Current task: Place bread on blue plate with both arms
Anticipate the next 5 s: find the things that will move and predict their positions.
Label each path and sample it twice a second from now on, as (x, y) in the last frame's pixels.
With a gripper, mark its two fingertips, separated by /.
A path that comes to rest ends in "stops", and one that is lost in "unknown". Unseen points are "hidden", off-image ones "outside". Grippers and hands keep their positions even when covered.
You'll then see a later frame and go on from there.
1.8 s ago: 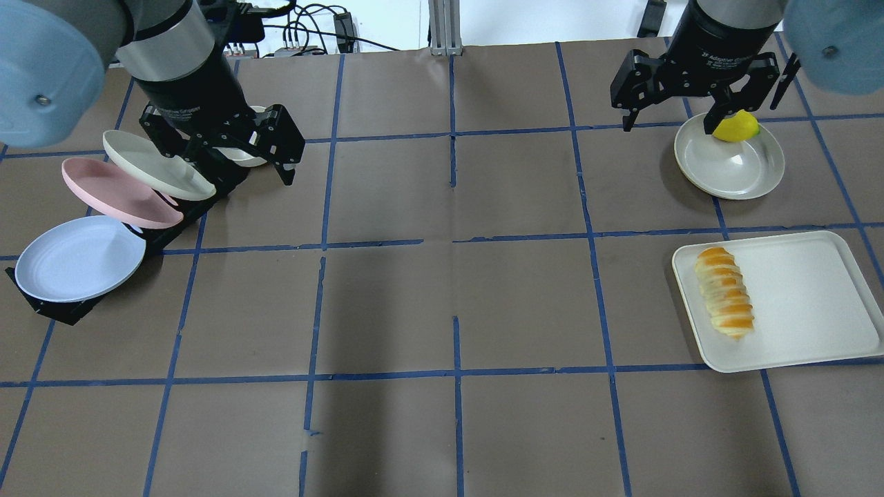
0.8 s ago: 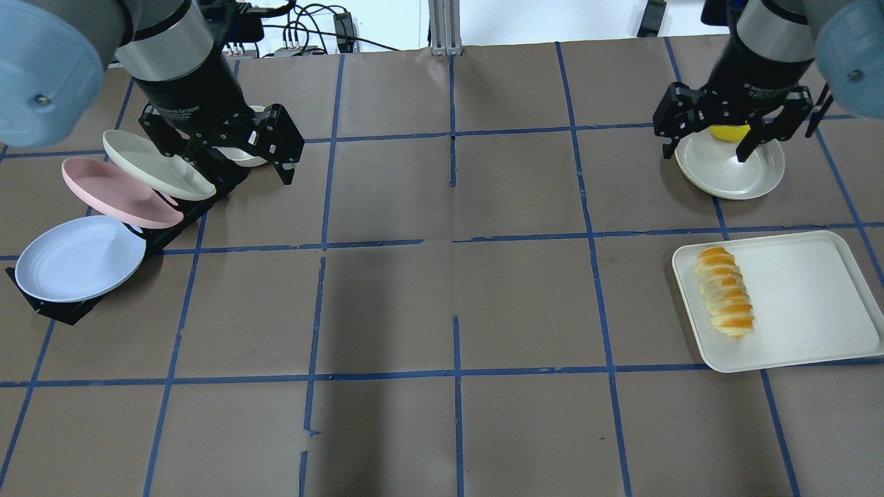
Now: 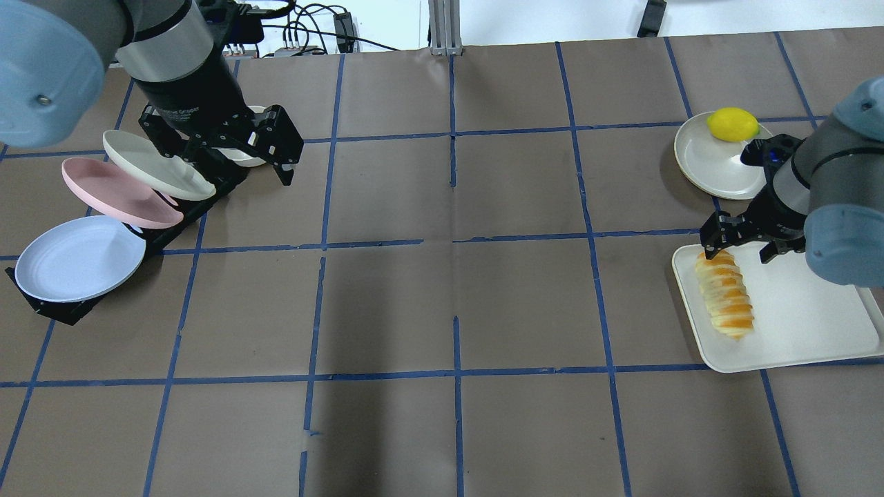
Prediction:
bread roll: (725, 291) (725, 291) (725, 291) (725, 291) (725, 291) (727, 291) (736, 281) (747, 266) (758, 251) (778, 226) (802, 193)
blue plate: (80, 258) (80, 258) (80, 258) (80, 258) (80, 258) (80, 258) (75, 258) (68, 258) (61, 258) (103, 251) (175, 239)
robot's left gripper: (217, 176)/(287, 179) (176, 168)/(242, 174) (68, 171)/(123, 178) outside/(16, 211) outside/(12, 230) (30, 235)/(52, 239) (45, 243)/(60, 246) (54, 245)/(56, 246) (39, 241)/(40, 241) outside/(1, 231) (39, 208)/(42, 209)
robot's right gripper: (708, 253)/(759, 257) (700, 278)/(747, 281) (697, 286)/(741, 285) (699, 290)/(742, 284) (705, 291)/(748, 284) (709, 299)/(750, 292) (706, 306)/(744, 301) (722, 303)/(732, 302) (741, 277)/(749, 276) (786, 230)/(796, 228) (832, 208)/(843, 207)

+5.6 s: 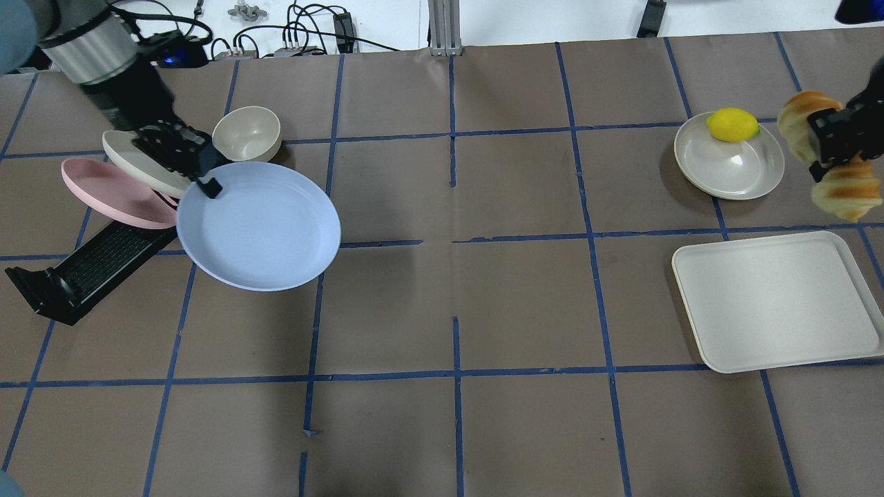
bread roll: (830, 156) (732, 134) (714, 127) (696, 129) (642, 143) (569, 156) (507, 173) (472, 194) (468, 210) (465, 222) (461, 224)
blue plate: (258, 225) (375, 230) (430, 225) (462, 225) stops
robot's left gripper: (215, 194)/(218, 194) (330, 200)/(334, 201) (399, 201)/(402, 201) (416, 199)/(420, 199) (373, 170)/(402, 172) (279, 123)/(334, 136) (246, 135)/(305, 148) (224, 160)/(285, 169) (205, 166)/(273, 172) (226, 172)/(292, 176) (229, 161)/(294, 163)
robot's right gripper: (815, 176)/(827, 174) (717, 153)/(729, 152) (696, 144)/(708, 143) (690, 151)/(702, 150) (643, 158)/(654, 157) (554, 170)/(564, 170) (504, 177)/(513, 177) (465, 203)/(473, 203) (461, 218)/(469, 218) (460, 231)/(468, 231) (449, 229)/(476, 229)

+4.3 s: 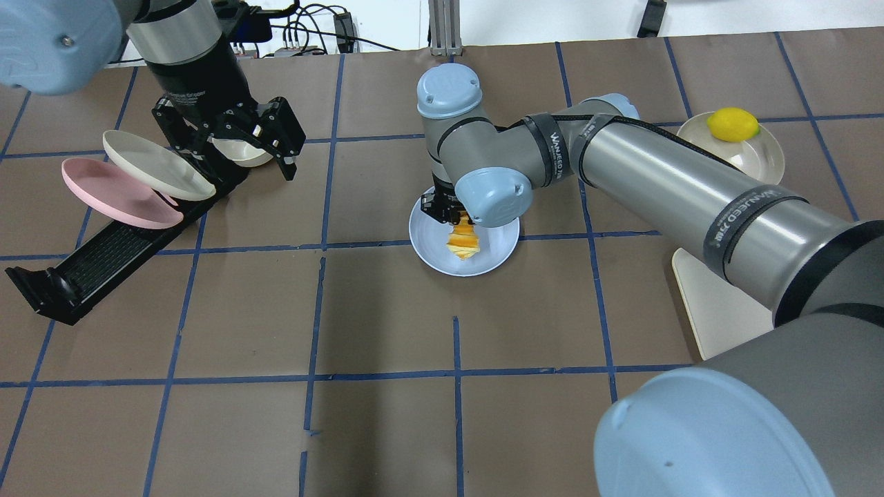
robot's left gripper: (223, 171)/(289, 175) (227, 167)/(293, 170) (229, 157)/(294, 159) (227, 156)/(293, 154) (221, 156)/(289, 152) (220, 155)/(288, 152) (222, 157)/(291, 152) (223, 166)/(291, 161) stops
robot's right gripper: (461, 228)/(469, 228) (458, 231)/(467, 231) (440, 227)/(487, 226) (441, 212)/(491, 212) (466, 154)/(519, 157) (521, 94)/(580, 96) (607, 57)/(679, 66) (648, 48)/(725, 61) (597, 77)/(675, 86) (594, 82)/(671, 90) (605, 81)/(683, 89)

